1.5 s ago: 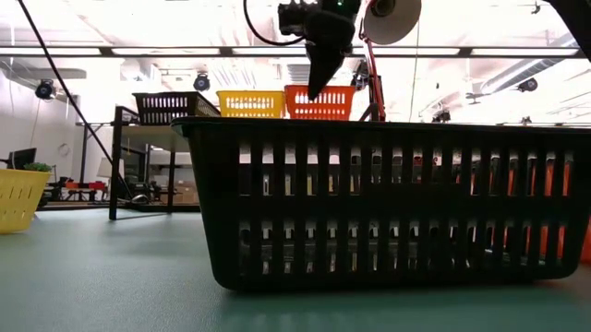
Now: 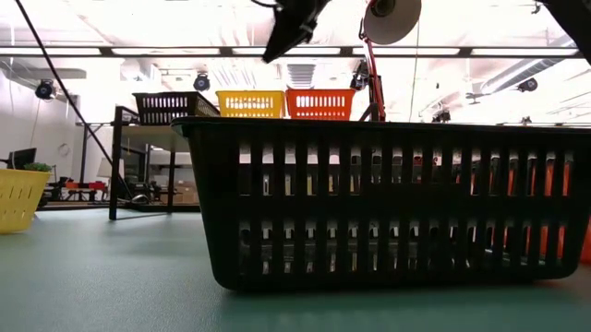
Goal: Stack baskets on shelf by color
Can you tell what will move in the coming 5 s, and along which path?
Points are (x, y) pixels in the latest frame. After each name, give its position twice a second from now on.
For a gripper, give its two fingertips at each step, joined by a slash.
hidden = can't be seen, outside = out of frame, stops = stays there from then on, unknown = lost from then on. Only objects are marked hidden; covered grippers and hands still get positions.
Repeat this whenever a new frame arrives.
robot's right gripper: (263, 66)/(264, 67) (244, 96)/(244, 96) (240, 85)/(240, 85) (237, 97)/(237, 97) (238, 96)/(238, 96) (242, 95)/(242, 95) (265, 60)/(265, 60) (313, 25)/(313, 25) (366, 9)/(366, 9) (353, 16)/(353, 16) (380, 43)/(380, 43)

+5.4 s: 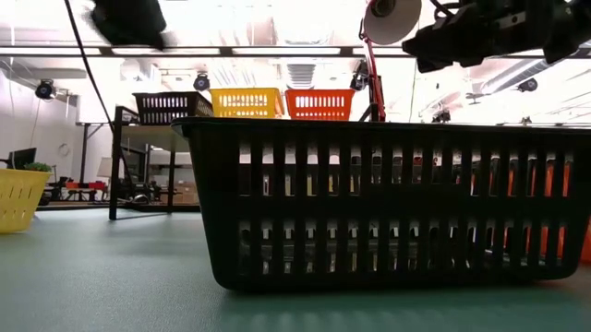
yellow slotted plastic basket: (4, 200) (4, 200) (4, 200) (2, 192) (0, 186) hidden hidden (236, 44) (241, 61) (244, 71) (241, 84)
robot's left gripper: (154, 47)/(147, 35) outside outside outside outside outside outside (238, 44)/(238, 44) (239, 58)/(239, 58) (243, 62)/(243, 62) (244, 66)/(243, 65)
robot's right gripper: (400, 54)/(400, 54) (401, 54)/(401, 54) (403, 54)/(403, 54) (404, 58)/(404, 58) (404, 60)/(404, 60) (405, 57)/(405, 57) (406, 59)/(406, 59) (406, 61)/(406, 61) stops

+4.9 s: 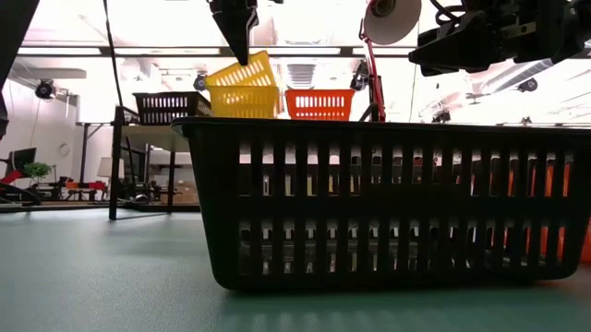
yellow slotted plastic basket: (244, 105) (242, 106) (242, 106) (238, 106) stops
yellow slotted plastic basket: (241, 83) (240, 87) (240, 87) (237, 92) (233, 100) stops
robot's left gripper: (243, 65)/(242, 65) (249, 57)/(248, 56) (275, 59)/(275, 60) (275, 45)/(275, 46) (266, 71)/(266, 71) (253, 80)/(253, 80) (261, 98)/(261, 98) (272, 87)/(272, 87) outside outside outside
robot's right gripper: (406, 64)/(406, 64) (406, 64)/(406, 64) (407, 65)/(407, 65) (407, 65)/(407, 65) (407, 64)/(407, 64) (407, 66)/(407, 66) (407, 66)/(407, 66) (407, 66)/(407, 66) (408, 70)/(408, 70) (405, 73)/(405, 73) (446, 82)/(446, 82)

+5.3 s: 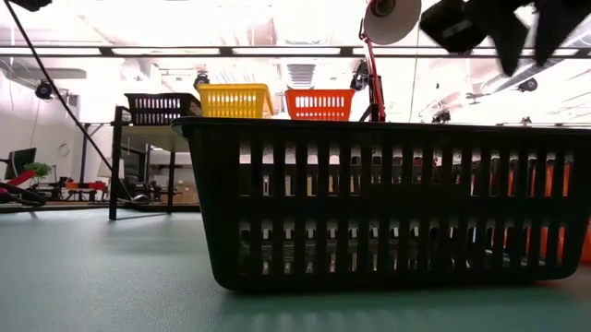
orange slotted plastic basket: (568, 205) (568, 205) (566, 192) (554, 155) (540, 201) (532, 188) (494, 123) (455, 57) (360, 19) (311, 26) (320, 63)
black slotted plastic basket: (392, 202) (392, 202) (392, 202) (384, 202) (349, 202) stops
robot's right gripper: (537, 78)/(512, 85) outside outside outside outside outside outside (516, 28)/(516, 28) outside (290, 14)/(290, 14) (320, 70)/(320, 70)

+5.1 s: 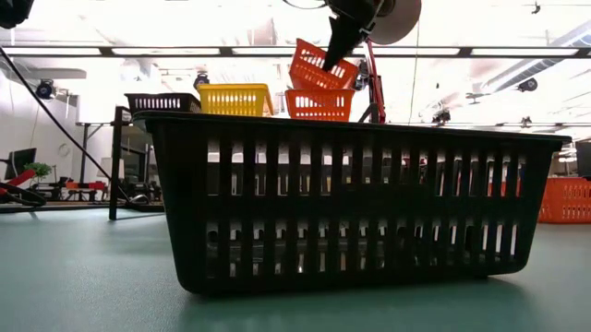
orange slotted plastic basket: (322, 70) (322, 86) (322, 97) (322, 101) stops
black slotted plastic basket: (349, 202) (349, 202) (349, 202) (349, 202) (349, 202) (349, 202) (349, 202) (349, 202) (309, 202) (243, 203) (185, 203)
robot's left gripper: outside outside outside outside outside outside outside (381, 0)/(381, 0) (356, 33)/(356, 33) (262, 146)/(262, 146) (132, 155)/(132, 155)
robot's right gripper: (325, 74)/(325, 74) (325, 78)/(325, 78) (322, 65)/(323, 66) (326, 48)/(326, 48) (382, 36)/(382, 36) (421, 83)/(421, 83) (427, 38)/(427, 38) (457, 21)/(457, 21) (486, 19)/(486, 19) (488, 22)/(488, 22) (487, 26)/(487, 26)

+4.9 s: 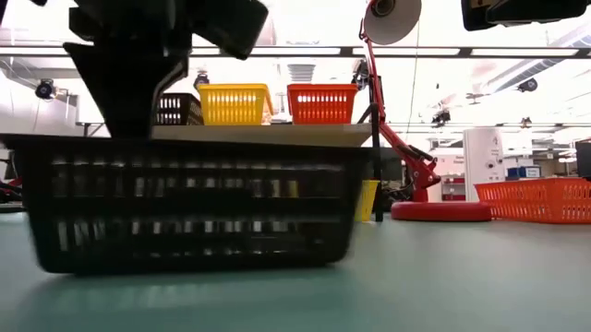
black slotted plastic basket: (189, 203) (176, 203) (176, 203) (176, 203) (176, 203) (161, 203) (162, 165) (169, 119) (169, 83) (169, 47) (168, 52)
robot's left gripper: (134, 160)/(134, 160) (238, 121)/(238, 121) (375, 60)/(375, 60) (344, 111)/(347, 109) (308, 156)/(345, 138) (279, 206)/(314, 193) (286, 206)/(288, 205) outside outside (186, 20)/(186, 20) (179, 58)/(179, 58)

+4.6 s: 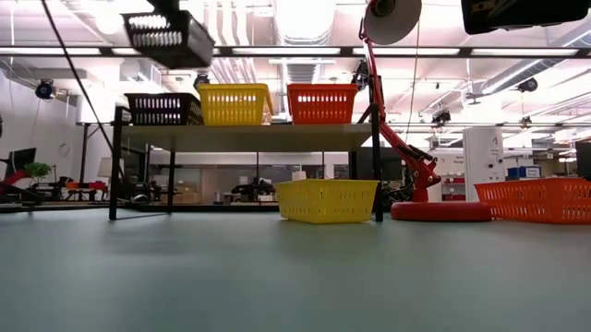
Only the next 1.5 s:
black slotted plastic basket: (169, 40) (168, 56) (168, 72) (167, 81)
robot's left gripper: (179, 33)/(179, 33) (180, 62)/(180, 62) (176, 72)/(176, 72) (181, 80)/(181, 80)

